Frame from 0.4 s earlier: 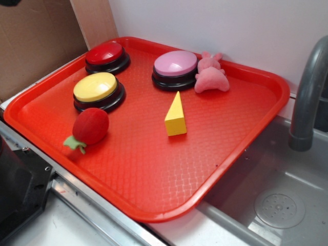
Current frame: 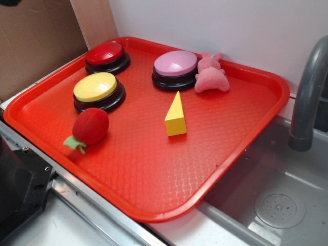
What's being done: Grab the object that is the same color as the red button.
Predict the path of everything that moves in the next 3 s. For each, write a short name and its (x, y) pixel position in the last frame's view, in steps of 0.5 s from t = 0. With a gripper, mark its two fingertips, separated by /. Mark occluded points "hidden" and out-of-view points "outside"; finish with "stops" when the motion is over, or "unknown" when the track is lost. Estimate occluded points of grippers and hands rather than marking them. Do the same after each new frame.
red plush strawberry: (89, 129) (89, 129) (89, 129) (89, 129) (91, 135) (77, 117) (67, 86)
robot's right gripper: outside/(16, 4) outside/(27, 17) (41, 59)/(68, 65) (69, 108)/(97, 117) (84, 128)/(109, 137) (81, 121)/(100, 126) (55, 51)/(74, 51)

